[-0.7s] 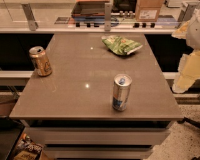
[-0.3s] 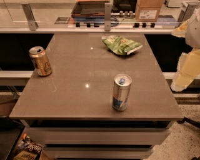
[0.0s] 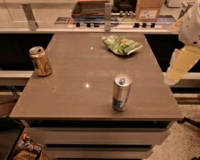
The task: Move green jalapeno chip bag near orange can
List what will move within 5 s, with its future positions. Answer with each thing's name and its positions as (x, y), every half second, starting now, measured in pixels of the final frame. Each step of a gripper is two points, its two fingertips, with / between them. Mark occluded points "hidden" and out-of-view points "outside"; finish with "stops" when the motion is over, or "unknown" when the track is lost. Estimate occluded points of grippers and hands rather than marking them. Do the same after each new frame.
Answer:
robot gripper with yellow fingers: (169, 82)/(168, 29) (155, 70)/(159, 24) (146, 59)/(153, 23) (140, 51)/(148, 26) (134, 52)/(142, 29) (128, 53)/(135, 31) (122, 53)/(128, 34) (117, 55)/(122, 37) (117, 56)/(121, 40) (117, 56)/(121, 43) (117, 54)/(120, 46)

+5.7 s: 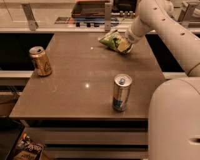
green jalapeno chip bag: (117, 42) (117, 42) (119, 42) (119, 41) (115, 41) (103, 46) (91, 52) (81, 57) (73, 61) (71, 62) (70, 63)
robot gripper with yellow fingers: (119, 51)/(120, 47) (120, 51)/(121, 47) (122, 48)/(123, 45) (123, 46)/(124, 43) (119, 45)/(120, 42) (109, 50)/(110, 47) (96, 56)/(97, 53) (86, 62)/(87, 58) (77, 65)/(79, 62) (75, 67)/(77, 64) (74, 68)/(75, 65)

